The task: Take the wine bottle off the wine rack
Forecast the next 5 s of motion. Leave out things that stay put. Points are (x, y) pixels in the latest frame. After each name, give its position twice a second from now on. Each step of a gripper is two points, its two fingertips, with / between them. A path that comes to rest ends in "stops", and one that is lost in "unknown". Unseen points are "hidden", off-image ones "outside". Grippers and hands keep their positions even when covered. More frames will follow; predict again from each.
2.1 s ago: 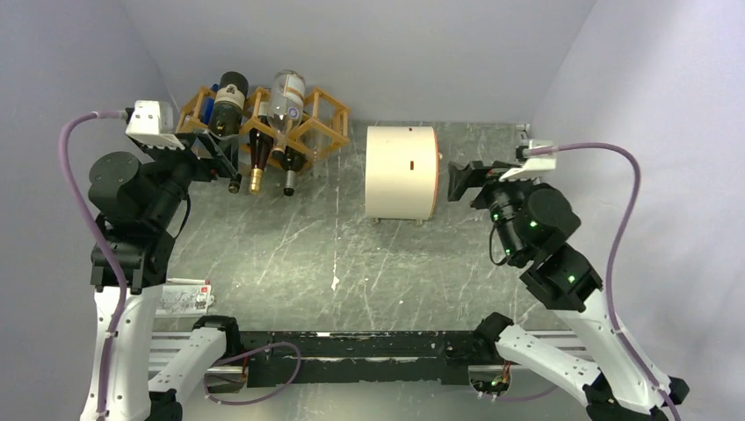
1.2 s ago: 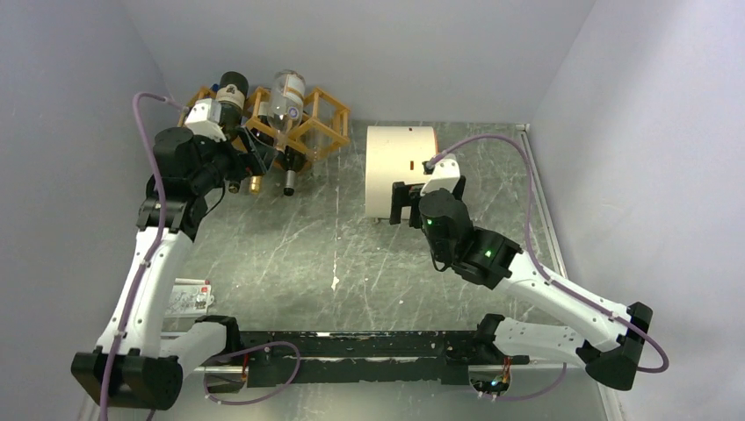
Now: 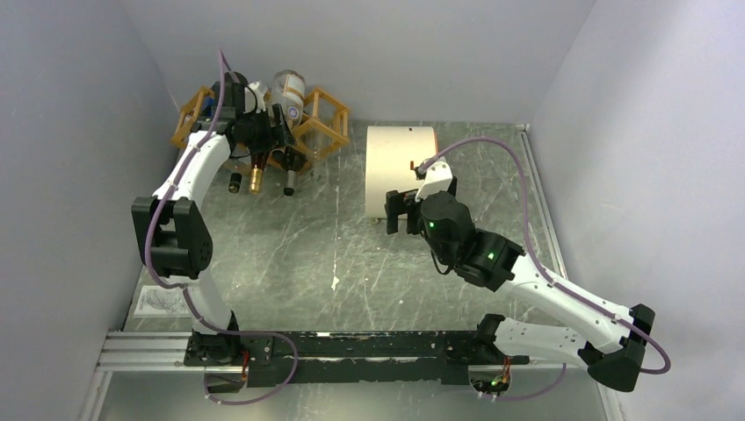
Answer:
clear labelled bottle with black cap: (285, 106) (285, 106) (285, 106) (283, 109) (279, 112) (276, 114) (272, 112) (273, 123) (288, 178) (299, 217) (294, 242)
robot's left gripper: (276, 148)/(298, 144) (287, 144)/(300, 141) (287, 143)/(297, 140) (287, 146)/(293, 141) (286, 151)/(289, 144) (283, 148)/(284, 141) (278, 146)/(279, 138) (275, 161)/(278, 154) (292, 219)/(295, 212) (293, 255)/(299, 248) (285, 283)/(293, 276)
robot's right gripper: (387, 204)/(425, 195) (388, 206)/(426, 197) (385, 208)/(423, 198) (382, 210)/(420, 200) (380, 211)/(417, 200) (378, 212)/(415, 201) (376, 213)/(412, 202) (360, 212)/(395, 195) (331, 226)/(358, 201) (303, 231)/(325, 202) (290, 278)/(295, 240)

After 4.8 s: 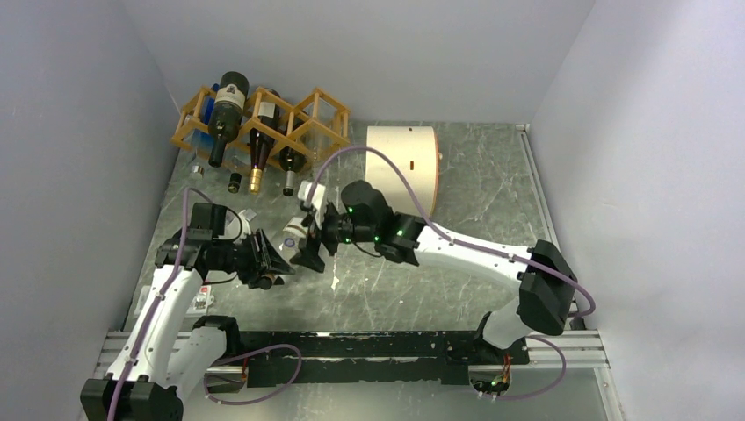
clear labelled bottle with black cap: (293, 238) (294, 250) (296, 253) (297, 254) (298, 250) (300, 241) (302, 231) (303, 227) (304, 224) (304, 223) (318, 225)
robot's left gripper: (285, 278)/(294, 270) (281, 286)/(291, 278) (284, 279)/(295, 272) (282, 275)/(293, 270) (283, 272)/(297, 265) (288, 257)/(305, 249) (290, 230)/(307, 224) (256, 180)/(285, 184) (235, 182)/(268, 188) (226, 188)/(261, 194) (228, 185)/(261, 190)
robot's right gripper: (290, 260)/(300, 225) (282, 289)/(279, 249) (284, 285)/(283, 246) (278, 275)/(281, 237) (281, 267)/(289, 231) (285, 257)/(298, 224) (289, 236)/(306, 210) (287, 225)/(309, 201) (283, 209)/(308, 187) (282, 198)/(300, 185) (298, 202)/(308, 195)

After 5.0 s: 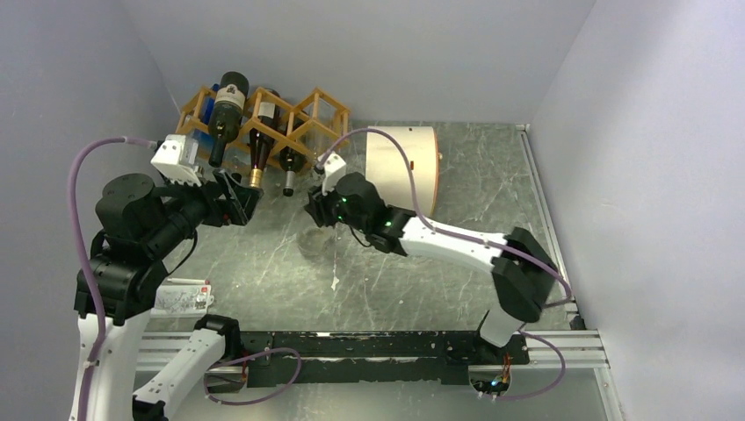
clear labelled bottle with black cap: (319, 226) (399, 246) (434, 225) (468, 204) (496, 189) (511, 191) stops
robot's left gripper: (228, 184)/(262, 188) (239, 176)/(271, 178) (250, 164)/(280, 167) (248, 128)/(282, 134) (238, 138)/(275, 145) (241, 138)/(277, 145) (246, 140)/(281, 149) (247, 143)/(282, 151) (230, 147)/(267, 147) (198, 158)/(230, 148) (211, 163)/(234, 148)
robot's right gripper: (305, 205)/(316, 198) (386, 209)/(398, 204) (453, 204)/(466, 205) (475, 178)/(488, 182) (510, 158)/(521, 163) (526, 161)/(536, 167) (525, 148)/(548, 162) (480, 130)/(511, 141) (384, 152)/(413, 145) (348, 200)/(371, 184) (364, 196)/(391, 176)

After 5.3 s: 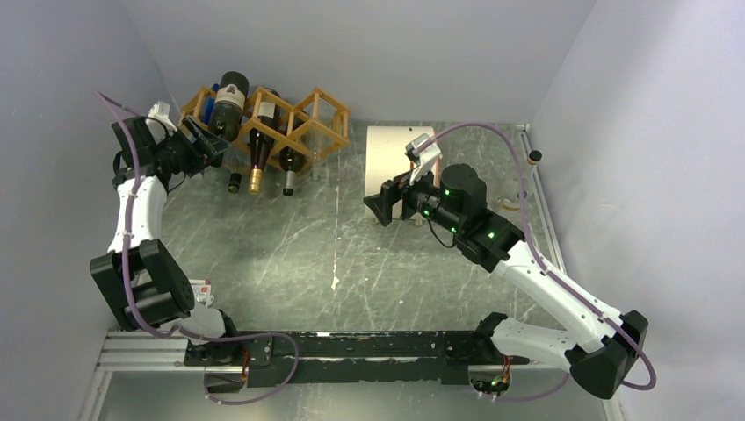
dark green wine bottle with white label: (227, 112) (227, 112) (228, 112) (238, 111) (262, 133) (291, 187) (305, 223) (310, 232) (312, 234) (317, 236) (345, 241)
robot's left gripper: (216, 158)/(230, 145) (226, 153)/(232, 145) (231, 152)/(233, 147) (230, 146)/(232, 141) (246, 172)/(248, 169) (270, 221)/(274, 218) (276, 251)/(282, 249) (274, 237)/(281, 236) (277, 232)/(284, 232) (267, 221)/(294, 221) (260, 162)/(289, 170)
robot's right gripper: (365, 198)/(393, 179) (363, 202)/(390, 183) (355, 202)/(381, 185) (352, 200)/(378, 183) (328, 205)/(354, 184) (295, 213)/(319, 185) (277, 256)/(286, 220) (272, 261)/(277, 223) (285, 245)/(297, 211) (286, 242)/(300, 213) (330, 245)/(352, 223)

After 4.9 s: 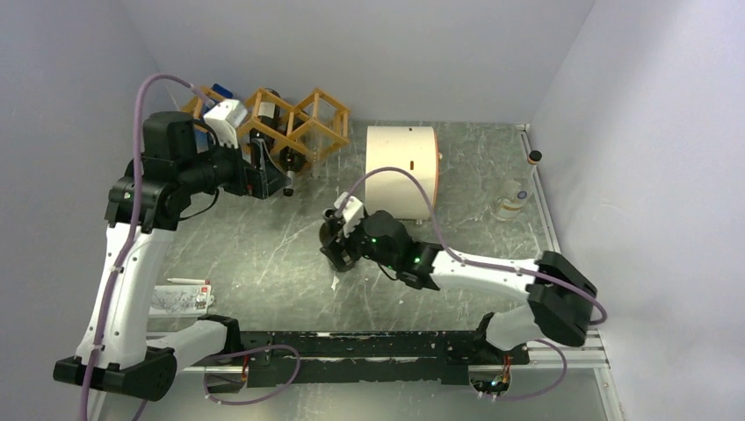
dark green wine bottle with white label: (336, 242) (406, 236) (461, 241) (505, 224) (523, 216) stops
robot's left gripper: (261, 172)/(290, 179) (253, 116)/(286, 123) (251, 117)/(284, 123) (242, 121)/(278, 127) (240, 122)/(277, 127) (239, 122)/(276, 127) (236, 123)/(273, 128) (237, 125)/(274, 129) (255, 136)/(288, 140) (280, 158)/(306, 158) (303, 173)/(323, 168)
robot's right gripper: (321, 247)/(341, 223) (390, 226)/(421, 219) (447, 218)/(480, 224) (503, 202)/(530, 220) (526, 198)/(548, 220) (522, 197)/(544, 218) (517, 190)/(545, 215) (521, 170)/(551, 194) (454, 163)/(486, 166) (378, 206)/(400, 194) (382, 202)/(407, 191)

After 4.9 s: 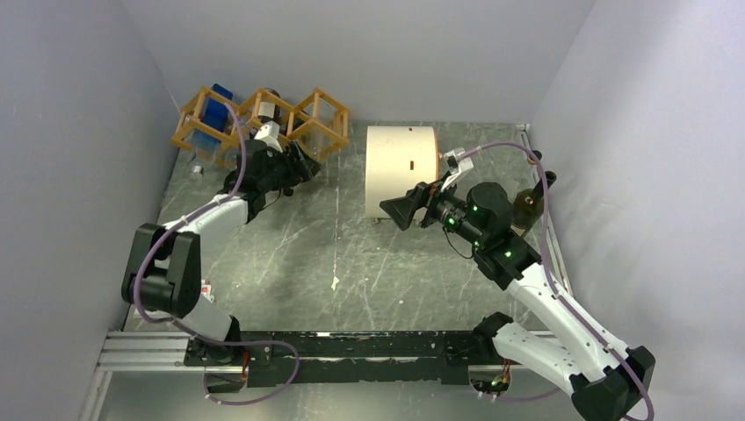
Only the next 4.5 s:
clear unlabelled glass bottle: (320, 136) (320, 136) (320, 136) (316, 145) (311, 159) (310, 182) (312, 210) (312, 224) (310, 227) (308, 230)
robot's left gripper: (301, 172)/(322, 166) (316, 167)/(330, 163) (319, 169)/(326, 167) (308, 177)/(314, 174) (298, 190)/(305, 186) (295, 216)/(301, 212) (290, 238)/(297, 235) (285, 245)/(292, 243) (281, 249)/(288, 249) (279, 250)/(286, 250)
robot's right gripper: (381, 202)/(406, 191) (384, 204)/(411, 193) (385, 203)/(412, 193) (383, 203)/(409, 193) (363, 215)/(389, 201) (338, 220)/(364, 199) (315, 232)/(338, 205) (307, 257)/(315, 221) (295, 261)/(296, 224) (288, 254)/(289, 230)

